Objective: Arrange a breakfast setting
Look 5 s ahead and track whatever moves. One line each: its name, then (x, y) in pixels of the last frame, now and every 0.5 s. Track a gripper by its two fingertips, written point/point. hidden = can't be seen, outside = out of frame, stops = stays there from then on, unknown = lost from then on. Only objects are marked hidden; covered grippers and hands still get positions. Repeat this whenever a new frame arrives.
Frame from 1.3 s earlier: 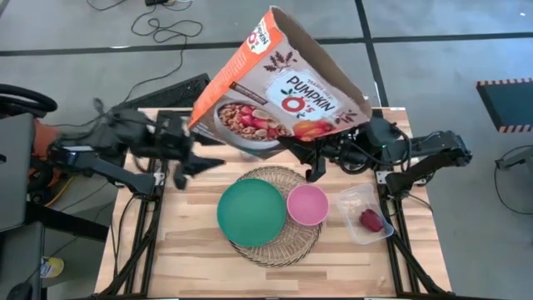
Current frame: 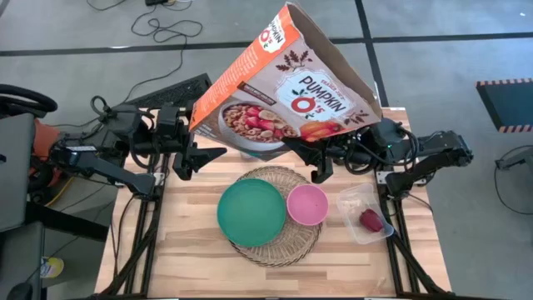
Pumpkin O's cereal box: (281, 88) (279, 88) (278, 87) (277, 87) (275, 87) (276, 88) (277, 89) (277, 90) (276, 87) (268, 85) (265, 101)
robot's left gripper: (229, 122)/(226, 148) (230, 113)/(231, 138) (236, 115)/(235, 142) (236, 113)/(236, 139) (237, 110)/(237, 138) (241, 112)/(241, 136) (241, 111)/(242, 137) (241, 113)/(242, 135) (235, 110)/(236, 132) (222, 103)/(223, 124) (223, 116)/(225, 136)
robot's right gripper: (283, 136)/(283, 123) (280, 139)/(280, 126) (269, 141)/(269, 129) (271, 143)/(271, 130) (268, 142)/(268, 130) (264, 144)/(264, 132) (264, 144)/(264, 132) (264, 146)/(264, 130) (276, 144)/(276, 125) (304, 142)/(303, 119) (354, 170)/(344, 146)

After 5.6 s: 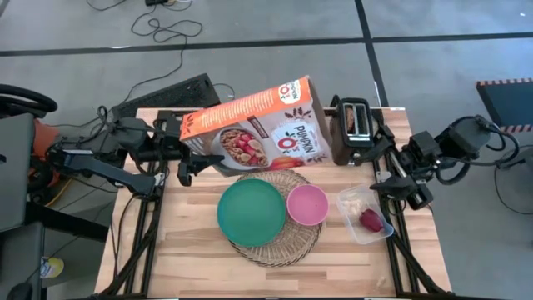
Pumpkin O's cereal box: (259, 129) (257, 152) (261, 168) (262, 173) (270, 179) (273, 179) (273, 179) (276, 179) (281, 178) (281, 175) (279, 174)
robot's left gripper: (224, 135)/(224, 154) (225, 152)/(225, 169) (230, 164)/(230, 181) (231, 168)/(232, 184) (238, 172)/(239, 189) (238, 171)/(240, 188) (239, 171)/(240, 188) (237, 168)/(239, 185) (247, 171)/(249, 188) stops
robot's right gripper: (370, 186)/(356, 161) (364, 186)/(351, 161) (353, 186)/(343, 160) (351, 186)/(342, 161) stops

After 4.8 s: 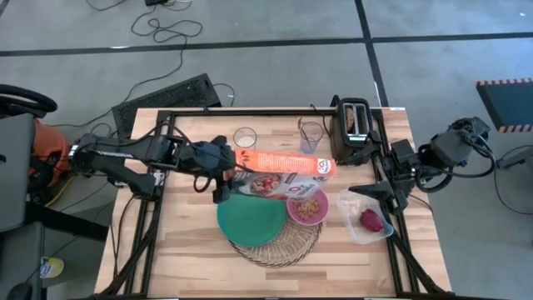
Pumpkin O's cereal box: (281, 172) (276, 175) (272, 178) (266, 171) (255, 150) (245, 129) (235, 114) (226, 104) (216, 94) (218, 94) (229, 101)
robot's left gripper: (243, 164)/(245, 182) (239, 171)/(241, 186) (239, 175)/(240, 189) (239, 175)/(240, 189) (241, 170)/(241, 186) (225, 150)/(221, 166) (204, 132)/(196, 147) (202, 130)/(193, 146) (200, 128)/(191, 143) (201, 129)/(192, 145) (209, 132)/(201, 148)
robot's right gripper: (350, 189)/(341, 164) (350, 188)/(341, 163) (350, 188)/(342, 163) (350, 188)/(341, 163) (351, 187)/(342, 162) (353, 181)/(343, 155) (295, 178)/(295, 154) (248, 172)/(252, 151) (233, 166)/(235, 143) (229, 159)/(237, 136) (230, 153)/(236, 131)

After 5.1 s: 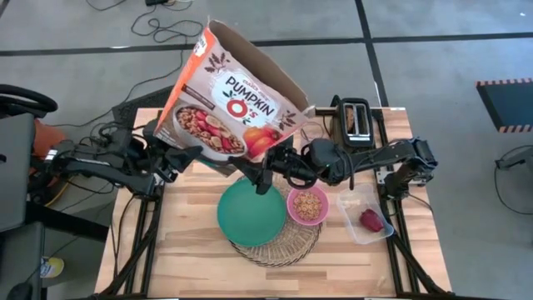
Pumpkin O's cereal box: (230, 102) (229, 103) (245, 101) (255, 119) (248, 128) (242, 133) (241, 133) (240, 134) (238, 137) (224, 129) (203, 109)
robot's left gripper: (210, 133)/(202, 148) (212, 132)/(205, 149) (203, 132)/(194, 153) (186, 134)/(182, 153) (205, 145)/(199, 169) (198, 148)/(189, 173) (212, 147)/(208, 172) (218, 152)/(215, 168) (217, 154)/(215, 166) (206, 149)/(204, 161) (185, 133)/(187, 143)
robot's right gripper: (230, 153)/(236, 131) (231, 148)/(236, 132) (244, 142)/(249, 125) (270, 160)/(273, 144) (260, 177)/(262, 160) (262, 169)/(265, 153) (260, 170)/(263, 154) (260, 170)/(263, 154) (260, 170)/(263, 151) (277, 175)/(277, 150) (295, 184)/(293, 158)

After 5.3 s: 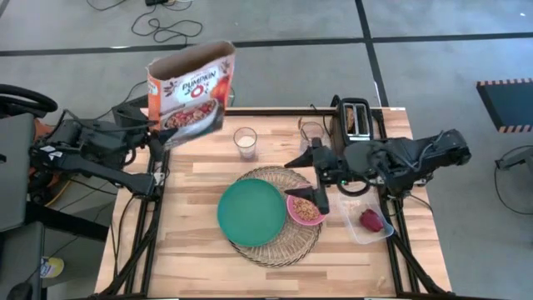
Pumpkin O's cereal box: (192, 93) (194, 99) (188, 109) (189, 116) (189, 119) (190, 122) stops
robot's left gripper: (171, 120)/(178, 128) (177, 128)/(187, 132) (180, 138)/(189, 140) (180, 145)/(189, 146) (185, 148)/(193, 149) (186, 151)/(195, 152) (186, 154)/(198, 156) (189, 160)/(203, 165) (193, 168)/(206, 175) (195, 180)/(206, 190) (206, 204)/(209, 215)

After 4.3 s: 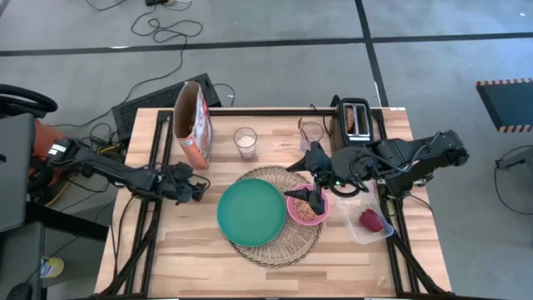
robot's left gripper: (195, 175)/(207, 184) (199, 196)/(206, 207) (215, 205)/(212, 217) (231, 205)/(228, 221) (241, 184)/(243, 199) (243, 177)/(245, 191) stops
robot's right gripper: (284, 193)/(287, 170) (284, 193)/(287, 170) (285, 194)/(291, 177) (304, 196)/(310, 179) (332, 151)/(342, 140) (335, 123)/(349, 115) (344, 115)/(358, 109) (346, 113)/(360, 109) (346, 117)/(359, 113) stops

